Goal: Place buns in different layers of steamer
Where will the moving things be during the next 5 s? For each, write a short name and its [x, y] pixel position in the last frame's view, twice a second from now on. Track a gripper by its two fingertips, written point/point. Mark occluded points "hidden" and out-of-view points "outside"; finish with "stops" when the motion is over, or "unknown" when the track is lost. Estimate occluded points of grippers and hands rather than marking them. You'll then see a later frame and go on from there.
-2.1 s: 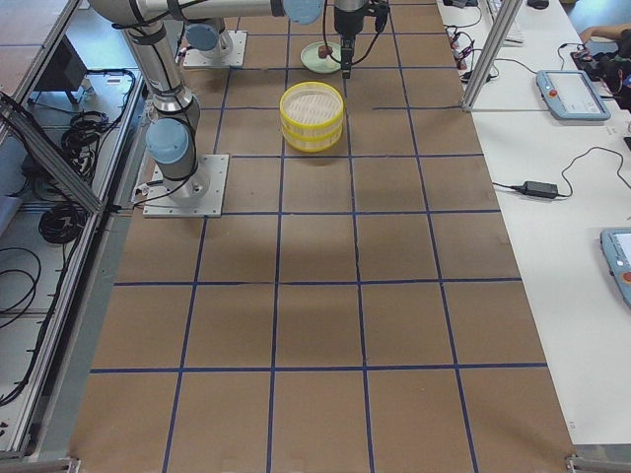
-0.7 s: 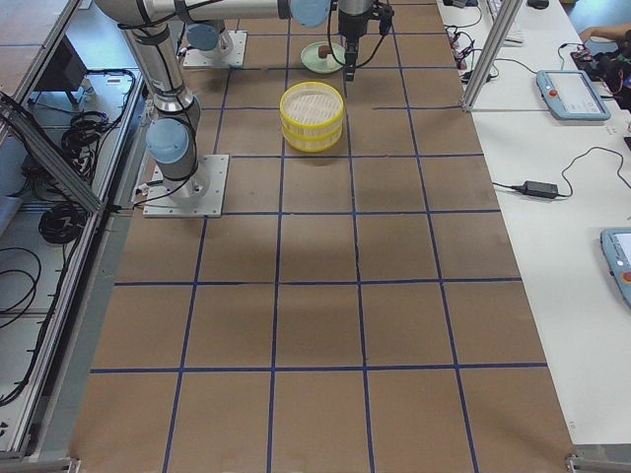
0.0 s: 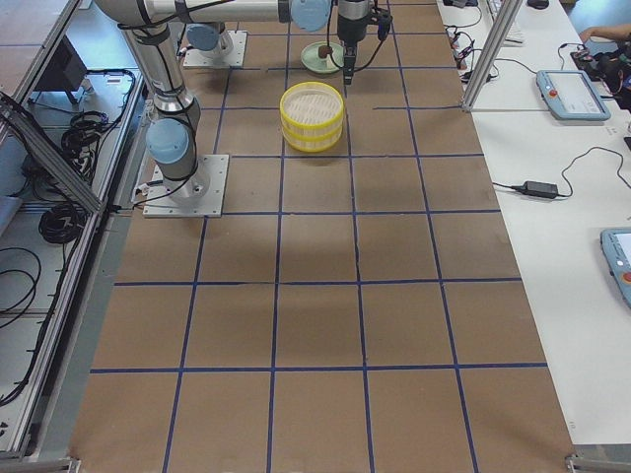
yellow upper steamer layer: [312, 110] [312, 110] [312, 110] [312, 110] [312, 110] [312, 110] [312, 110] [313, 110] [316, 115] [318, 124] [319, 134]
robot's left gripper: [336, 32]/[338, 44] [333, 42]/[336, 54] [332, 45]/[335, 57] [329, 53]/[331, 62] [335, 55]/[335, 56] [343, 40]/[343, 41] [341, 33]/[341, 34] [340, 33]/[340, 33] [339, 43]/[339, 43] [337, 51]/[337, 51] [328, 76]/[328, 77]
robot's right gripper: [347, 65]/[346, 85] [339, 78]/[337, 97] [326, 108]/[324, 126] [319, 117]/[318, 134] [316, 121]/[316, 133] [315, 125]/[315, 131] [314, 126]/[314, 132] [313, 128]/[313, 130] [317, 126]/[317, 128] [323, 137]/[323, 139] [322, 158]/[322, 159]

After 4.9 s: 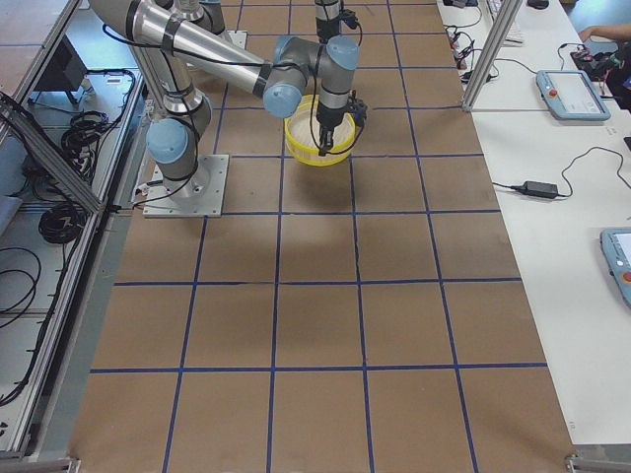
yellow upper steamer layer: [319, 131] [316, 141] [313, 151] [315, 141] [317, 123] [317, 108] stops
robot's left gripper: [330, 67]/[330, 67] [324, 94]/[325, 95] [325, 92]/[330, 98] [345, 52]/[348, 64] [335, 28]/[337, 41] [328, 27]/[329, 40] [324, 33]/[326, 46] [320, 40]/[323, 53] [319, 46]/[320, 55] [325, 41]/[326, 42] [334, 27]/[334, 28]
robot's right gripper: [322, 152]/[323, 154] [320, 172]/[320, 174] [318, 178]/[318, 180] [318, 173]/[318, 175] [320, 144]/[321, 146] [317, 125]/[317, 126] stops

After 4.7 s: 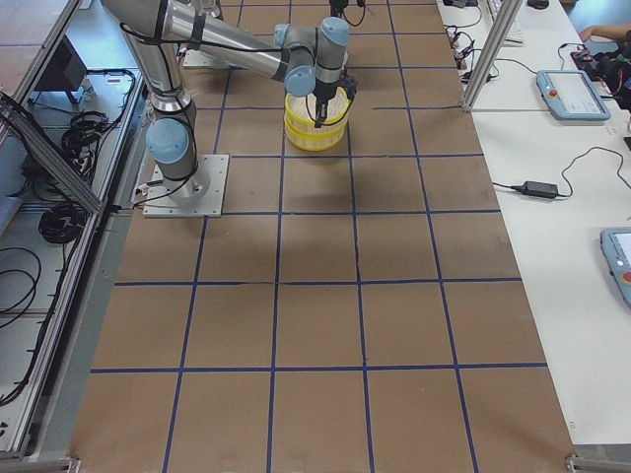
brown bun: hidden hidden hidden hidden hidden hidden hidden [326, 78] [320, 100] [318, 106] [318, 106]
robot's left gripper: [330, 34]/[330, 35] [334, 27]/[335, 28] [334, 24]/[334, 25] [332, 26]/[333, 27] [332, 28]/[333, 29] [333, 32]/[333, 33] [332, 60]/[333, 61] [321, 79]/[322, 80] [311, 84]/[315, 90] [327, 61]/[326, 75] [338, 16]/[334, 30]
robot's right gripper: [317, 126]/[317, 127] [317, 127]/[317, 128] [316, 127]/[316, 129] [315, 127]/[316, 130] [320, 120]/[321, 132] [336, 99]/[335, 115] [340, 70]/[339, 85] [338, 68]/[337, 84] [337, 68]/[336, 85] stops

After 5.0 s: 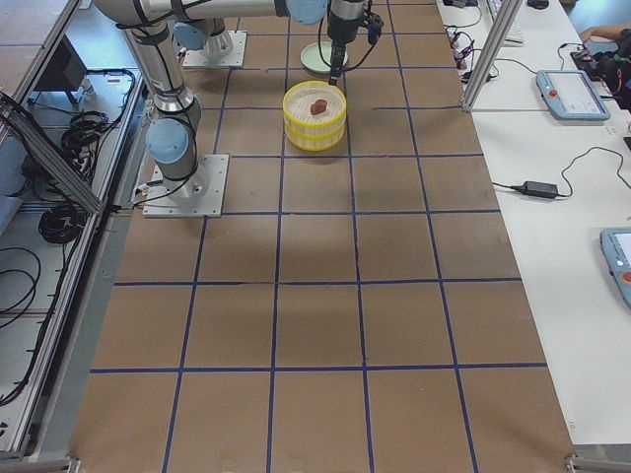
robot's left gripper: [338, 16]/[334, 30] outside outside outside outside outside outside outside stops

